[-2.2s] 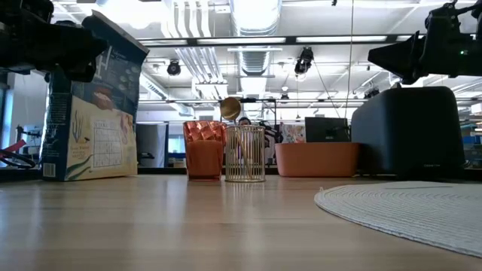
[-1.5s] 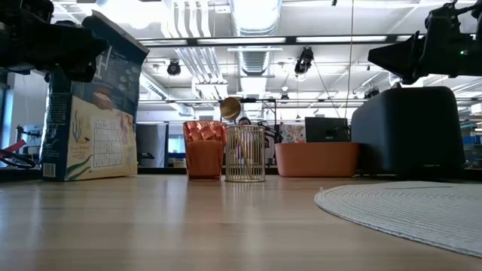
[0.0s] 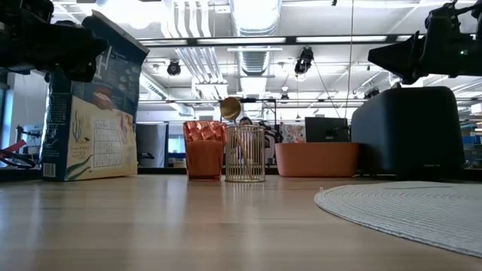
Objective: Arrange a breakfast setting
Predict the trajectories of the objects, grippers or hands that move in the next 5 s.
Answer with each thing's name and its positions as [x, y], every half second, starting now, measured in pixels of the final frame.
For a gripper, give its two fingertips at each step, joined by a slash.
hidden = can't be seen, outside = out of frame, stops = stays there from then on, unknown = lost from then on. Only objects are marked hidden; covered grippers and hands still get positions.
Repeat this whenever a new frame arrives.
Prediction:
robot's left gripper: [105, 44]/[92, 37] [105, 43]/[92, 36] [102, 14]/[89, 3] [113, 7]/outside [151, 29]/[148, 18] [173, 69]/[174, 59] [185, 77]/[188, 65] [202, 77]/[209, 63] [211, 103]/[223, 97] [203, 112]/[214, 106] [179, 126]/[191, 124]

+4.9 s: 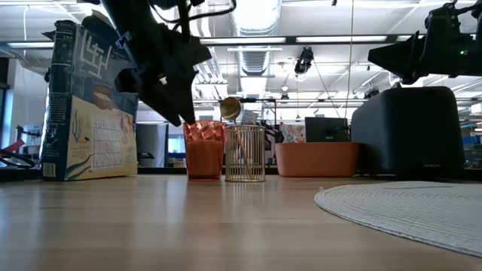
robot's left gripper: [180, 124]/[191, 123] [183, 129]/[193, 124] [234, 106]/[240, 100] [247, 79]/[243, 65] [276, 39]/[275, 23] [337, 72]/[342, 57] [373, 89]/[381, 75] [371, 91]/[378, 77] [359, 102]/[360, 87] [357, 103]/[359, 90] [354, 103]/[354, 95]
robot's right gripper: [364, 64]/[364, 67] [364, 64]/[364, 68] [364, 64]/[364, 67] [364, 64]/[364, 68] [364, 64]/[364, 68] [365, 60]/[364, 67] [370, 33]/[368, 43] [371, 26]/[368, 37] [386, 24]/[386, 34] [425, 50]/[429, 58] [444, 56]/[449, 61]

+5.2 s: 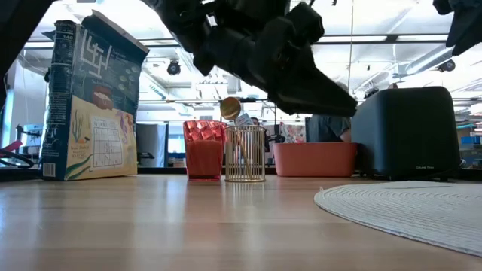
round white woven placemat: [459, 217] [459, 217] [459, 217] [458, 217] [455, 218] [452, 218] [436, 220] [399, 225] [343, 226] [307, 221] [288, 214]
white bowl: hidden hidden hidden hidden hidden hidden hidden [476, 145] [401, 145] [330, 148] [298, 149]
robot's left gripper: [353, 110]/[352, 104] [365, 145]/[369, 141] [366, 146]/[370, 141] [365, 151]/[369, 146] [368, 157]/[372, 153] [367, 193]/[372, 194] [323, 225]/[322, 230] [260, 221]/[252, 225] [187, 202]/[173, 205] [165, 196]/[150, 201] [171, 188]/[158, 194]
robot's right gripper: [444, 51]/[450, 57] [416, 52]/[421, 57] [388, 45]/[391, 52] [401, 48]/[401, 56] [461, 49]/[455, 58] outside outside outside outside outside outside

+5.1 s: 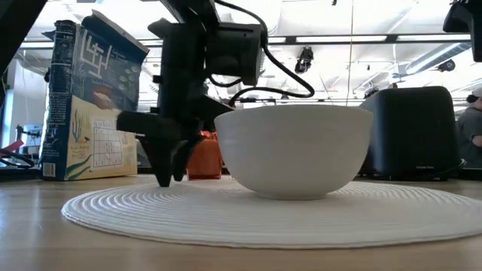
round white woven placemat: [285, 212] [263, 203] [251, 201] stops
white bowl: [294, 149] [272, 151] [258, 152] stops
robot's left gripper: [174, 186]/[162, 193] [181, 182]/[173, 188] [184, 176]/[176, 183] [201, 132]/[196, 136] [192, 100]/[181, 98] [165, 77]/[144, 71] [134, 72]/[107, 65] [138, 88]/[113, 82] [171, 77]/[159, 77] [190, 51]/[188, 44] [189, 57]/[183, 46]
robot's right gripper: outside outside outside outside/[478, 58] [428, 49]/[423, 56] [382, 70]/[378, 74] [361, 95]/[355, 96] [363, 92]/[359, 95] [338, 61]/[332, 64] [332, 54]/[326, 61] [344, 52]/[325, 58]

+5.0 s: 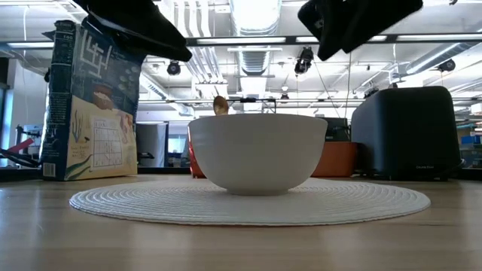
white bowl: [258, 152] [258, 152] [258, 152] [258, 152] [258, 152] [258, 152] [260, 151] [271, 147] [299, 147] [308, 148] [313, 154]
robot's left gripper: [189, 57]/[183, 46] [185, 59]/[179, 46] [185, 60]/[178, 47] [181, 58]/[172, 44] [179, 57]/[169, 42] [177, 60]/[167, 47] [176, 62]/[166, 48] [176, 64]/[166, 51] [181, 63]/[175, 51] [182, 61]/[177, 49] [183, 60]/[178, 47]
robot's right gripper: [344, 52]/[325, 58] [342, 119]/[324, 118] [336, 124]/[319, 121] [317, 121]/[302, 118] [317, 122]/[304, 119] [327, 128]/[315, 125] [327, 144]/[316, 141] [325, 149]/[325, 149] [344, 139]/[344, 139] [354, 142]/[354, 142] [355, 143]/[345, 140]

